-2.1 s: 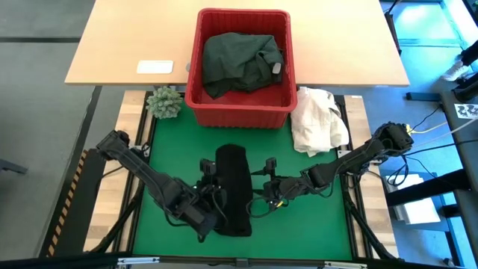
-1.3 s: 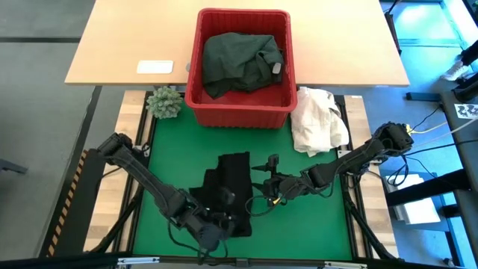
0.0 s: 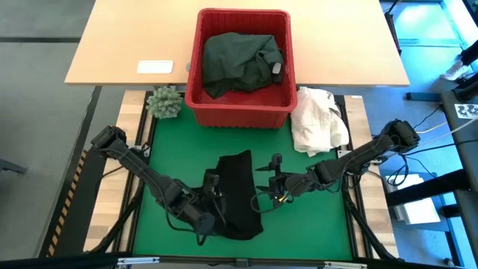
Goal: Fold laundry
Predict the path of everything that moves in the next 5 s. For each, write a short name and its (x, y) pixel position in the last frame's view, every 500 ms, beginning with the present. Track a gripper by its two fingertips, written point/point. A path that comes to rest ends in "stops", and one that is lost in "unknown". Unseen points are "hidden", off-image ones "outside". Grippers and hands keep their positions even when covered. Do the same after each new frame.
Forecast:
left gripper: (217, 190)/(227, 199) (211, 186)/(225, 196) (206, 179)/(220, 188) (207, 176)/(216, 189) (215, 171)/(211, 187) (222, 169)/(211, 182) (227, 167)/(216, 179) (232, 168)/(226, 175) (239, 171)/(236, 174) (249, 182)/(248, 185) (248, 173)/(248, 176)

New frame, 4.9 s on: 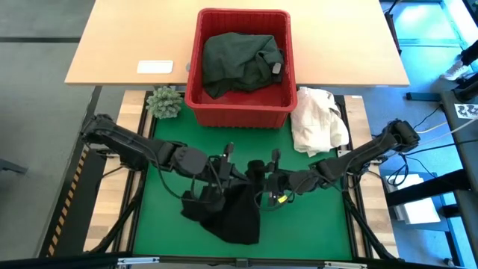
black t-shirt: (230, 205) (228, 181) (227, 158) (225, 152) (224, 173) (222, 193) (229, 204) (235, 208) stops
left gripper: (252, 180)/(251, 183) (236, 146)/(235, 149) (220, 112)/(220, 115) (214, 107)/(214, 110) (223, 145)/(223, 148) (233, 184)/(233, 187) (223, 186)/(226, 193) (209, 179)/(218, 190) (208, 178)/(218, 189) (208, 177)/(219, 190) (205, 174)/(219, 185)
right gripper: (256, 167)/(257, 188) (266, 164)/(266, 178) (275, 160)/(274, 169) (280, 161)/(279, 166) (278, 167)/(277, 172) (275, 174)/(275, 177) stops

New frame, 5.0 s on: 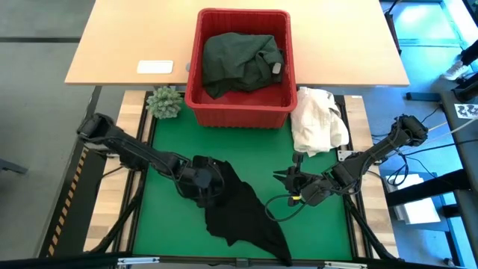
black t-shirt: (235, 208) (235, 208) (235, 208) (235, 208) (236, 209) (240, 210) stops
left gripper: (205, 174)/(219, 185) (198, 167)/(214, 177) (208, 171)/(220, 181) (222, 175)/(227, 182) (234, 177)/(235, 180) (250, 177)/(250, 180) (252, 174)/(252, 177) (249, 171)/(251, 175) (242, 165)/(245, 173) (240, 166)/(240, 181) (247, 166)/(238, 182)
right gripper: (273, 172)/(273, 176) (273, 172)/(273, 176) (273, 172)/(273, 176) (273, 172)/(272, 176) (270, 172)/(269, 178) (262, 175)/(262, 183) (254, 166)/(256, 185) (260, 174)/(260, 179) (269, 165)/(269, 168) (274, 167)/(274, 170) (277, 179)/(278, 182)

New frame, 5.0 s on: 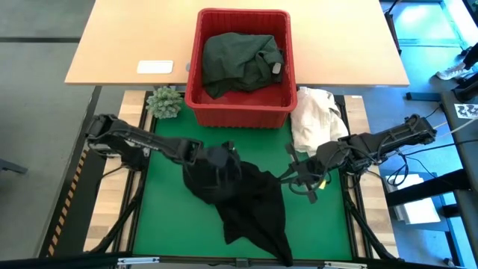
black t-shirt: (243, 207) (243, 208) (245, 209) (245, 209) (247, 207) (250, 205) (249, 203) stops
left gripper: (247, 166)/(238, 182) (254, 167)/(242, 179) (249, 179)/(243, 184) (245, 182)/(243, 184) (239, 174)/(238, 177) (232, 165)/(232, 168) (231, 156)/(231, 159) (232, 152)/(232, 155) stops
right gripper: (277, 179)/(278, 182) (278, 185)/(279, 188) (276, 185)/(277, 188) (275, 183)/(276, 186) (273, 173)/(274, 178) (270, 160)/(271, 167) (272, 151)/(274, 167) (260, 157)/(262, 172) (263, 157)/(264, 171) (267, 156)/(265, 170) (266, 154)/(265, 162)

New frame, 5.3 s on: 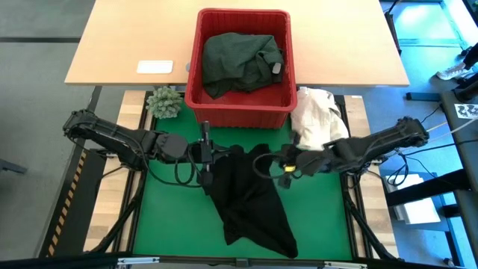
black t-shirt: (249, 199) (243, 175) (236, 152) (234, 151) (231, 172) (233, 187) (236, 203) (240, 224) (240, 214) (240, 206) (241, 200)
left gripper: (231, 150)/(231, 153) (217, 124)/(218, 127) (204, 99)/(204, 102) (200, 103)/(200, 106) (204, 147)/(204, 150) (212, 201)/(212, 204) (217, 245)/(216, 248) (210, 250)/(209, 253) (205, 176)/(206, 179) (219, 150)/(220, 153) (229, 135)/(229, 138)
right gripper: (264, 152)/(264, 156) (278, 129)/(278, 132) (292, 106)/(291, 109) (296, 108)/(296, 111) (291, 146)/(291, 149) (291, 194)/(292, 197) (298, 232)/(299, 235) (308, 239)/(309, 242) (296, 172)/(296, 175) (280, 153)/(280, 156) (275, 141)/(275, 144)

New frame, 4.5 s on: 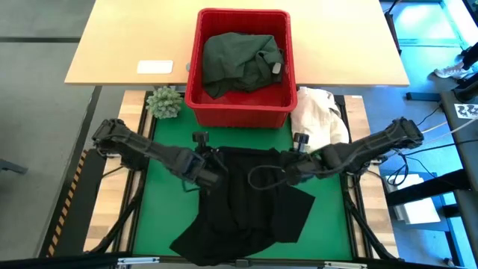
red plastic bin: (241, 69) (241, 69) (241, 69) (241, 67) (240, 60) stops
dark green garment: (241, 64) (241, 64) (241, 64) (241, 62) (242, 54) stops
left gripper: (219, 150)/(220, 153) (229, 135)/(229, 138) (231, 133)/(230, 145) (229, 122)/(228, 137) (226, 104)/(228, 119) (229, 107)/(232, 123) (229, 126)/(229, 142) (226, 185)/(231, 198) (212, 224)/(223, 235) (208, 223)/(214, 229) (196, 196)/(199, 199)
right gripper: (280, 153)/(280, 156) (275, 141)/(275, 144) (275, 140)/(274, 152) (272, 124)/(272, 138) (274, 105)/(271, 120) (277, 103)/(274, 118) (285, 108)/(282, 123) (275, 164)/(280, 174) (261, 188)/(270, 202) (259, 177)/(265, 191) (261, 164)/(265, 179)

